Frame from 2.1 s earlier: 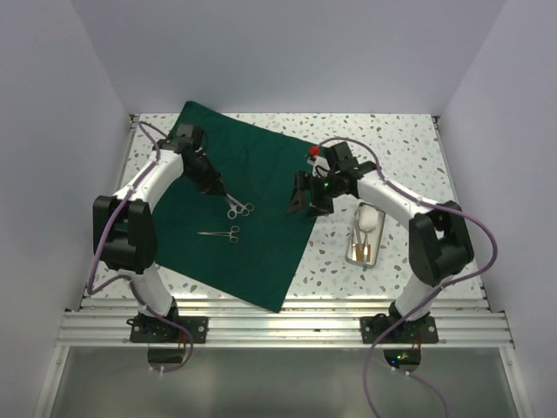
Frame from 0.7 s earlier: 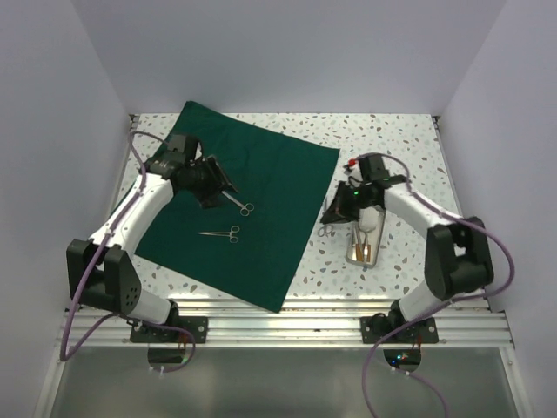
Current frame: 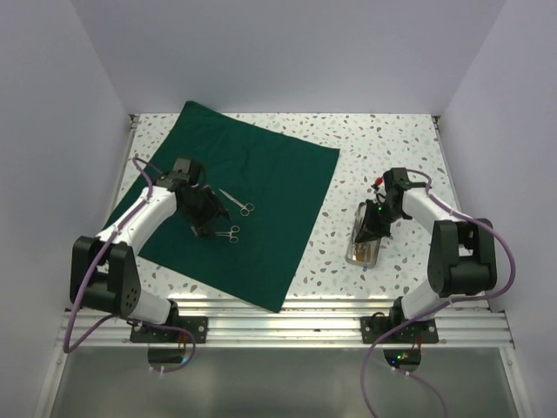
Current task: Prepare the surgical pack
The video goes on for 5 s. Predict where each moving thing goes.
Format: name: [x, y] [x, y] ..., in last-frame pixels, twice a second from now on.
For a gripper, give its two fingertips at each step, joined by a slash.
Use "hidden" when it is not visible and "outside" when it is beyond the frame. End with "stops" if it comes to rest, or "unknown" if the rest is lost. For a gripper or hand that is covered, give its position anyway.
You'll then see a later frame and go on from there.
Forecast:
slender steel forceps: [222, 234] [222, 234] [222, 234] [222, 234] [222, 234] [222, 234] [221, 235] [220, 238] [220, 239] [233, 231] [253, 231]
left gripper: [207, 236]/[230, 219] [206, 241]/[231, 223] [207, 231]/[226, 214] [206, 234]/[224, 219] [207, 235]/[220, 226] [211, 234]/[217, 229] [212, 233]/[217, 230] [211, 235]/[215, 232] [210, 236]/[215, 233] [225, 225]/[229, 223] [247, 223]/[251, 221]
right gripper: [357, 241]/[361, 243] [357, 236]/[372, 242] [345, 232]/[365, 234] [341, 233]/[361, 236] [339, 233]/[359, 236] [339, 233]/[359, 236] [338, 234]/[358, 236] [337, 234]/[356, 236] [336, 234]/[356, 236] [320, 234]/[338, 235] [271, 232]/[285, 236]

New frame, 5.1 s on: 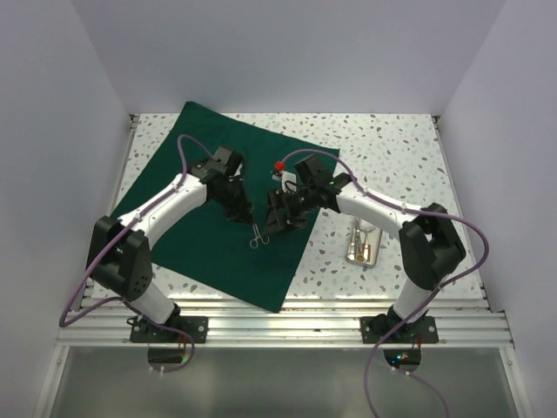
slender steel forceps: [256, 231] [262, 232] [339, 217] [356, 233] [358, 240] stops
left gripper: [251, 223]/[255, 221] [256, 224]/[260, 221] [229, 201]/[248, 193] [223, 200]/[248, 193] [221, 201]/[246, 193] [222, 198]/[245, 190] [226, 202]/[244, 195] [231, 204]/[242, 199] [234, 203]/[239, 199] stops
right gripper: [263, 232]/[276, 236] [259, 233]/[264, 235] [333, 223]/[338, 226] [353, 236]/[358, 238] [358, 236]/[370, 240] [348, 230]/[362, 233] [341, 229]/[356, 231] stops

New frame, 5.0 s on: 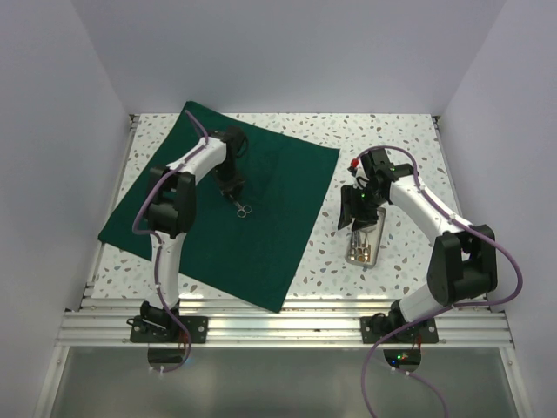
steel surgical scissors: [238, 204] [238, 204] [239, 206] [257, 212] [276, 218] [279, 220] stops
left gripper: [231, 199]/[236, 197] [231, 199]/[236, 197] [233, 199]/[237, 197] [243, 201]/[249, 199] [253, 203]/[260, 203] [248, 205]/[257, 203] [228, 212]/[240, 208] [224, 216]/[235, 211] stops
right gripper: [338, 229]/[352, 231] [338, 229]/[352, 231] [331, 225]/[346, 227] [304, 219]/[319, 223] [277, 214]/[293, 219] [278, 212]/[296, 214] [269, 216]/[293, 217] [270, 222]/[291, 223] [273, 223]/[288, 223] [275, 223]/[284, 223] [277, 223]/[283, 223]

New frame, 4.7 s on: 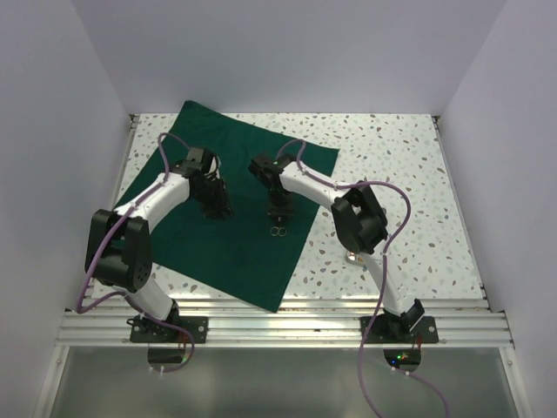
green surgical drape: [228, 206] [228, 206] [228, 206] [228, 206] [229, 206] [237, 208] [245, 210] stops
steel instrument tray: [366, 235] [366, 235] [366, 235] [366, 235] [366, 235] [366, 235] [365, 234] [359, 221] [323, 203] [263, 203] [241, 208]
steel ring-handled clamp: [357, 240] [357, 240] [357, 240] [357, 240] [357, 240] [357, 240] [356, 239] [351, 226] [315, 209] [256, 206] [234, 212]
slender steel forceps: [358, 240] [358, 240] [358, 240] [358, 240] [358, 240] [358, 240] [357, 239] [352, 227] [316, 209] [256, 207] [234, 213]
steel surgical scissors: [279, 220] [283, 220] [305, 219] [358, 233] [360, 240] [361, 240] [360, 239] [355, 227] [320, 209] [260, 208] [238, 213]
left gripper: [222, 219]/[233, 215] [222, 219]/[233, 216] [223, 220]/[235, 217] [230, 219]/[241, 215] [249, 210]/[259, 208] [266, 211]/[274, 209] [268, 206]/[277, 204] [245, 192]/[256, 189] [213, 192]/[225, 188] [190, 201]/[204, 196] [180, 206]/[195, 201]
right gripper: [276, 223]/[283, 223] [280, 222]/[286, 222] [301, 223]/[306, 223] [354, 238]/[359, 239] [360, 236]/[371, 238] [368, 234]/[383, 237] [374, 238]/[384, 241] [371, 228]/[375, 228] [335, 209]/[339, 210] [274, 210]/[278, 211] [248, 212]/[258, 216]

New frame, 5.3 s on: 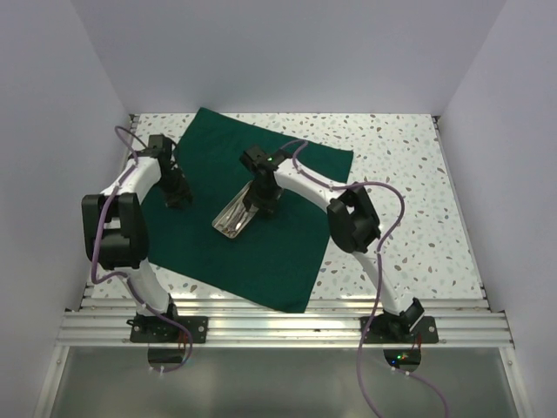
green surgical drape: [245, 210] [245, 210] [255, 211] [267, 211] stops
steel instrument tray: [242, 210] [242, 210] [249, 212] [259, 212] [262, 211] [262, 211] [263, 207] [269, 211] stops
steel ring-handled clamp: [234, 213] [234, 213] [241, 215] [250, 212] [252, 211] [252, 211] [254, 206] [260, 209] stops
slender steel forceps: [235, 214] [235, 214] [242, 215] [251, 214] [253, 212] [253, 212] [255, 207] [260, 210] stops
steel surgical scissors: [238, 214] [238, 214] [245, 216] [253, 215] [256, 214] [256, 214] [257, 209] [262, 211] stops
left gripper: [178, 208]/[193, 203] [184, 216]/[195, 212] [199, 211]/[209, 209] [207, 202]/[217, 200] [206, 212]/[217, 210] [214, 226]/[225, 226] [222, 222]/[232, 221] [223, 217]/[234, 217] [215, 211]/[226, 210] [202, 204]/[214, 200] [189, 197]/[202, 191]
right gripper: [246, 209]/[265, 216] [283, 182]/[293, 184] [310, 192]/[317, 192] [327, 203]/[335, 204] [310, 195]/[327, 196] [295, 200]/[303, 201] [294, 206]/[300, 206] [300, 216]/[305, 216] stops

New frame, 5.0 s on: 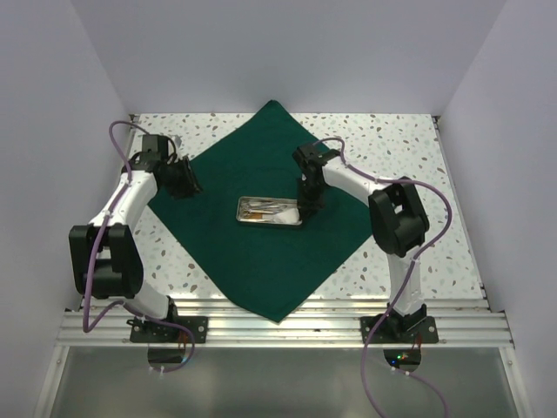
left gripper: [189, 197]/[202, 191] [190, 199]/[203, 192] [188, 194]/[202, 188] [188, 194]/[202, 188] [191, 196]/[204, 190] [198, 211]/[211, 206] [206, 233]/[219, 228] [204, 242]/[217, 237] [208, 232]/[219, 231] [208, 228]/[220, 225] [205, 228]/[217, 225]
right gripper: [300, 219]/[305, 219] [298, 217]/[302, 217] [297, 217]/[301, 217] [296, 217]/[302, 217] [303, 221]/[330, 220] [328, 262]/[356, 265] [319, 297]/[342, 299] [288, 313]/[305, 315] [281, 310]/[299, 312] [275, 317]/[292, 316] [264, 323]/[279, 320]

